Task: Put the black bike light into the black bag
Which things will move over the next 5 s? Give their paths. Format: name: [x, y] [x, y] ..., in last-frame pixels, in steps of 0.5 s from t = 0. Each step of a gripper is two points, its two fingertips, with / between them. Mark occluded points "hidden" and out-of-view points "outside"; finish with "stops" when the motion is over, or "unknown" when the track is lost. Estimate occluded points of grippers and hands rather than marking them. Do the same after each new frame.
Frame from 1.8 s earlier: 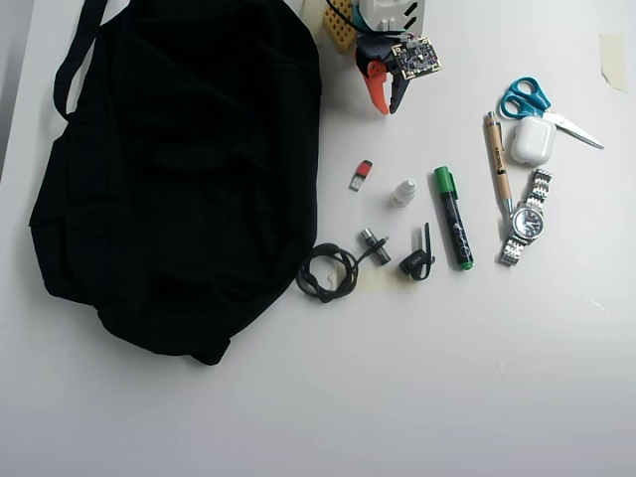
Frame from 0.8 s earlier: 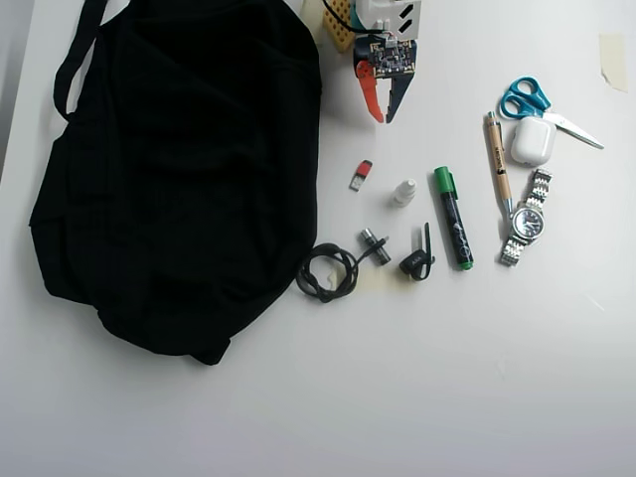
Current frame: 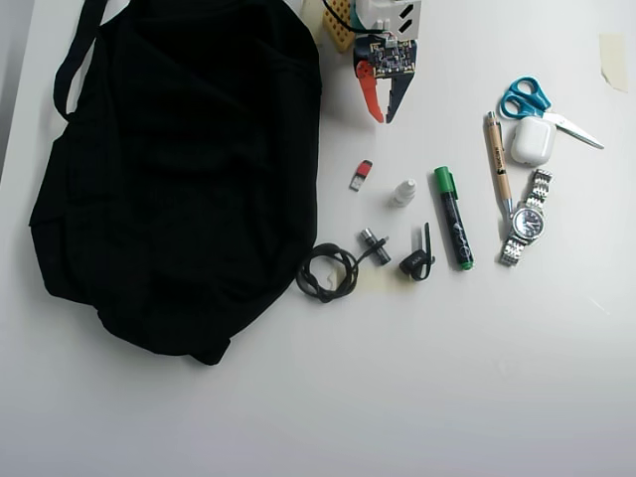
orange and grey gripper: [382, 122]/[388, 122] [382, 123]/[388, 123] [382, 123]/[388, 123] [385, 129]/[391, 129] [396, 135]/[402, 135] [407, 137]/[414, 137] [409, 134]/[417, 134] [416, 123]/[424, 123] [428, 121]/[436, 121] [438, 155]/[445, 155] [436, 179]/[443, 179]

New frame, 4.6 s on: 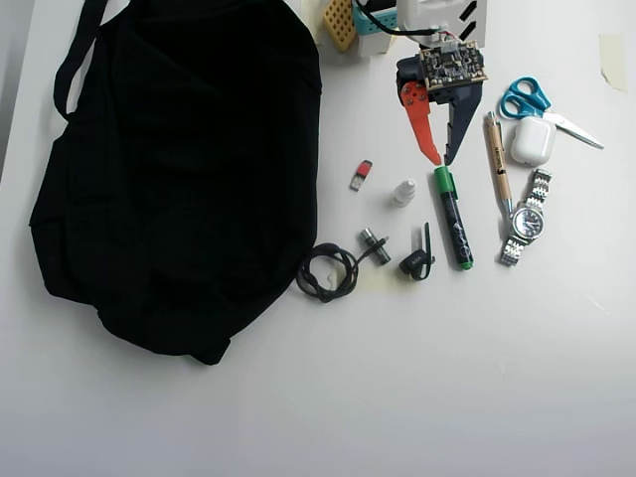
orange and grey gripper: [439, 164]/[446, 164] [436, 183]/[443, 183] [432, 201]/[439, 201] [430, 217]/[437, 217] [428, 229]/[435, 228] [426, 241]/[433, 240] [424, 251]/[434, 250] [402, 265]/[425, 265] [421, 274]/[441, 272] [418, 272]/[439, 270] [414, 270]/[437, 268]

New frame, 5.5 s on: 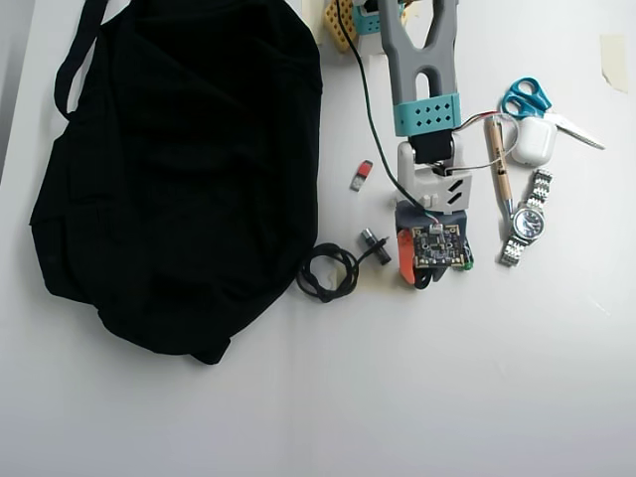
orange and grey gripper: [411, 284]/[435, 281] [408, 287]/[433, 285] [414, 274]/[441, 272] [428, 264]/[452, 261] [426, 264]/[451, 261] [423, 263]/[451, 261] [407, 254]/[449, 260] [396, 256]/[446, 262] [393, 264]/[442, 268] [393, 271]/[440, 273] [391, 275]/[438, 276]

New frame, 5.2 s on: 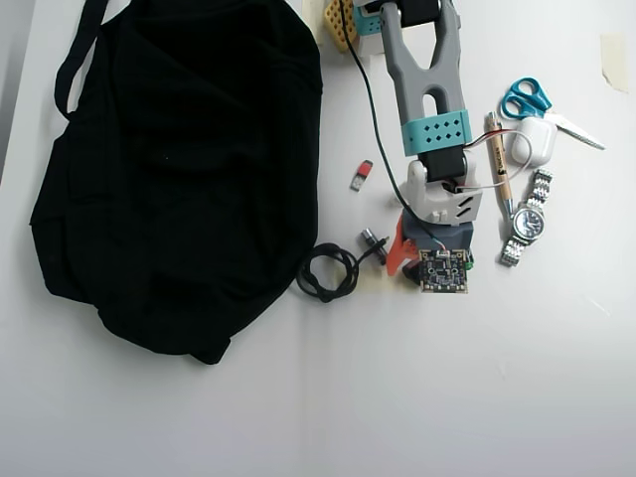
black bike light: [422, 267] [422, 267] [414, 269] [414, 269] hidden hidden hidden hidden hidden [220, 163] [217, 175]
orange and grey gripper: [391, 275]/[437, 276] [396, 273]/[437, 276] [399, 278]/[424, 278] [399, 278]/[424, 278] [402, 269]/[425, 271] [400, 258]/[423, 260] [373, 243]/[397, 247] [315, 217]/[338, 224] [270, 191]/[290, 200] [226, 164]/[242, 177] [211, 167]/[224, 179]

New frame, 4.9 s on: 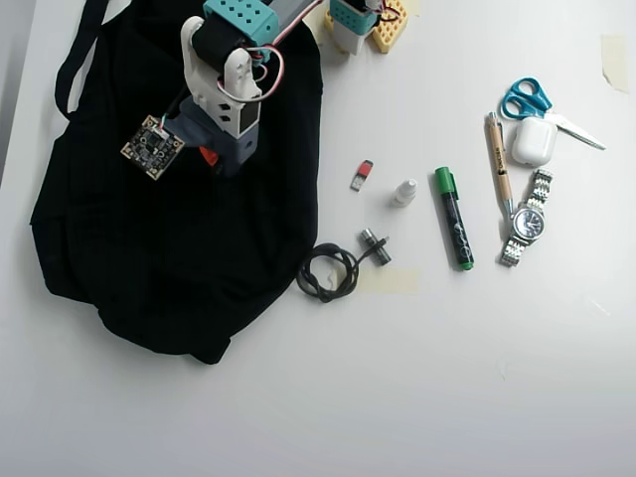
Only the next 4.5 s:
black bike light: [218, 173] [211, 191] [205, 211] stops
orange and grey gripper: [212, 166]/[225, 178] [227, 185]/[237, 193] [253, 210]/[259, 214] outside outside outside outside [399, 145]/[406, 145] [388, 138]/[394, 139] [383, 133]/[389, 134]

